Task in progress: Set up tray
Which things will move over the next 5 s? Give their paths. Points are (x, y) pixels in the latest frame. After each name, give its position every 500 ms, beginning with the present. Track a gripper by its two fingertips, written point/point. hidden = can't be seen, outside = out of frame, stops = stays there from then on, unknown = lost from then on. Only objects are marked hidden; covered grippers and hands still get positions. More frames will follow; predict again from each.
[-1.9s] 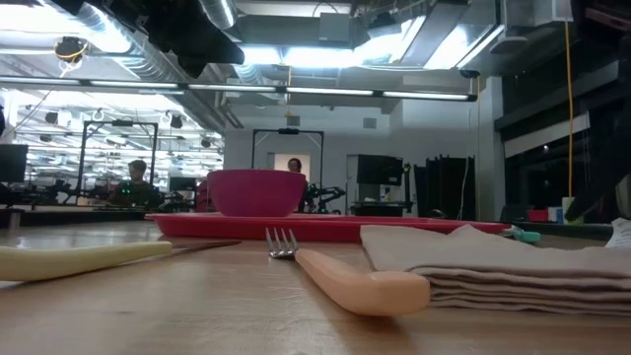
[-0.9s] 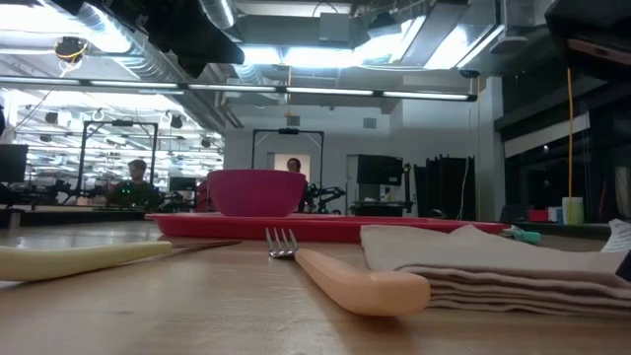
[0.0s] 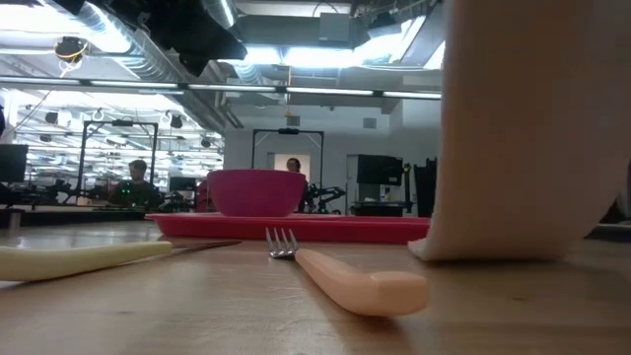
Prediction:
beige folded napkin: (532, 108) (494, 81) (466, 60) (456, 75) (421, 109) (393, 135) (379, 158) (386, 175) (391, 190) (395, 198) (398, 201)
robot's left gripper: (244, 55)/(244, 54) (245, 54)/(245, 54) (250, 51)/(250, 51) (255, 41)/(255, 41) (256, 39)/(256, 39) (257, 38)/(256, 38) (257, 38)/(256, 38) (255, 41)/(255, 40) stops
robot's right gripper: outside outside outside outside (407, 44)/(406, 43) (395, 69)/(394, 69) (381, 100)/(380, 99) (388, 129)/(387, 128) (401, 154)/(399, 154) (404, 170)/(402, 170) (416, 178)/(413, 178)

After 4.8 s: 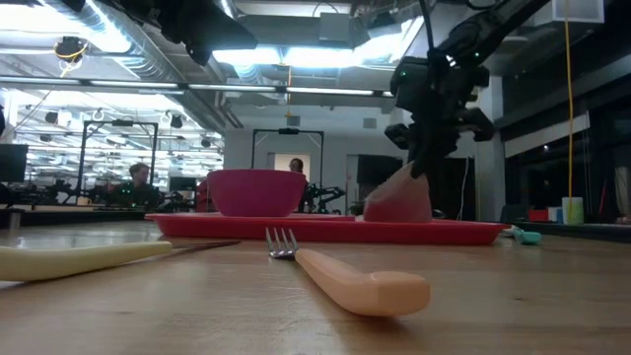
beige folded napkin: (397, 200) (400, 201) (400, 201) (398, 205) (388, 219) stops
robot's left gripper: (254, 44)/(254, 44) (254, 44)/(254, 44) (254, 44)/(254, 43) (254, 44)/(254, 43) (254, 44)/(254, 43) (254, 43)/(254, 43) (251, 46)/(250, 46) (234, 89)/(233, 89) (213, 50)/(213, 50) (213, 37)/(213, 36) (215, 30)/(214, 30)
robot's right gripper: (411, 175)/(409, 175) (417, 178)/(413, 178) (417, 178)/(413, 179) (417, 178)/(411, 179) (422, 181)/(410, 182) (410, 162)/(408, 163) (401, 140)/(401, 140) (382, 115)/(382, 116) (348, 92)/(349, 93) (331, 37)/(331, 38) (308, 37)/(308, 37)

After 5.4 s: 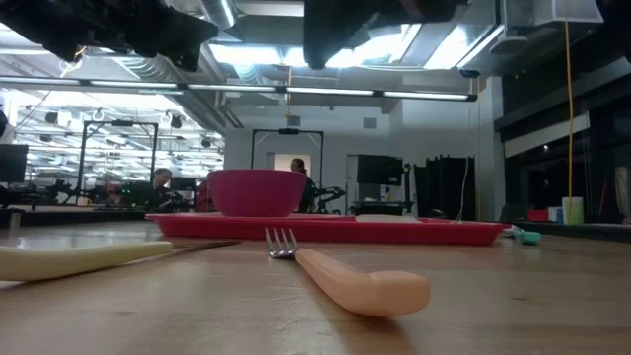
fork with peach handle: (347, 277) (347, 277) (347, 277) (347, 277) (347, 277) (347, 277) (347, 277) (357, 277) (378, 275) (395, 272) (404, 269)
robot's right gripper: (316, 65)/(316, 65) (316, 70)/(324, 76) (307, 72)/(316, 78) (308, 75)/(317, 81) (318, 114)/(327, 119) (286, 104)/(301, 112) (267, 152)/(337, 177) (286, 249)/(359, 254) (318, 275)/(382, 270) (346, 276)/(398, 263) (363, 274)/(390, 266)

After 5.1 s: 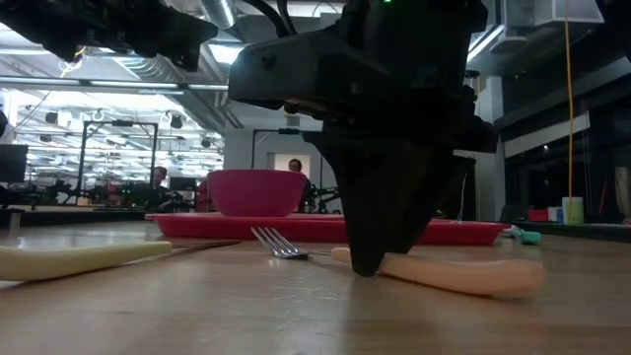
fork with peach handle: (405, 268) (417, 239) (417, 151) (409, 84) (440, 101) (456, 129) (445, 135) (434, 141) (431, 147) (409, 157) (406, 190)
robot's left gripper: (215, 30)/(214, 30) (215, 30)/(214, 30) (215, 29)/(215, 28) (215, 30)/(214, 30) (215, 30)/(214, 30) (215, 29)/(215, 29) (215, 29)/(215, 29) (216, 30)/(216, 30) (220, 3)/(220, 2) outside (223, 17)/(222, 17)
robot's right gripper: (365, 273)/(388, 266) (374, 268)/(385, 264) (399, 155)/(407, 154) (378, 77)/(383, 78) (427, 98)/(432, 99) (448, 130)/(451, 133) (455, 142)/(458, 145) (430, 148)/(435, 151) (419, 144)/(425, 147) (391, 150)/(398, 153) (398, 196)/(405, 197)

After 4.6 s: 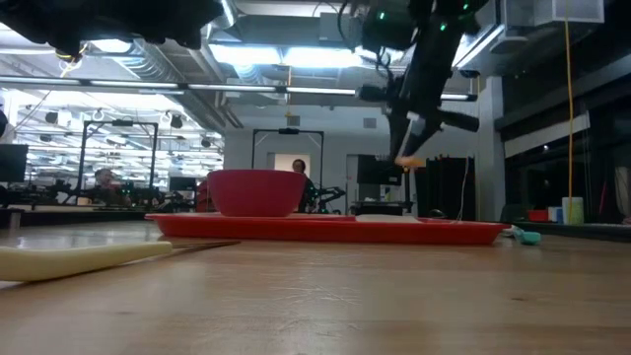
fork with peach handle: (404, 159) (406, 198) (403, 209) (401, 218) stops
robot's left gripper: (220, 6)/(219, 6) (222, 19)/(222, 19) (222, 20)/(222, 19) (222, 21)/(222, 21) (222, 21)/(222, 21) (222, 24)/(221, 24) stops
robot's right gripper: (393, 161)/(399, 163) (398, 201)/(405, 202) (394, 215)/(400, 216) (395, 221)/(402, 222) stops

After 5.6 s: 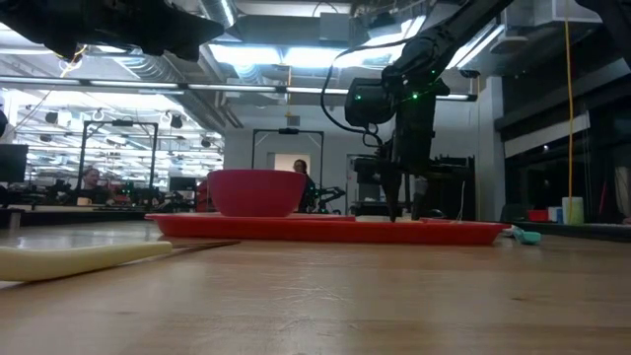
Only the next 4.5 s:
robot's left gripper: (221, 30)/(220, 29) (221, 30)/(220, 30) (218, 41)/(218, 41) (218, 41)/(218, 40) (218, 41)/(218, 40) (206, 41)/(206, 41) (207, 36)/(207, 36) stops
robot's right gripper: (392, 221)/(412, 223) (386, 195)/(404, 199) (421, 136)/(439, 140) (459, 127)/(481, 130) (492, 127)/(519, 127) (505, 169)/(533, 169) (510, 222)/(539, 223) (509, 228)/(536, 229) (508, 229)/(534, 230) (501, 229)/(527, 230)

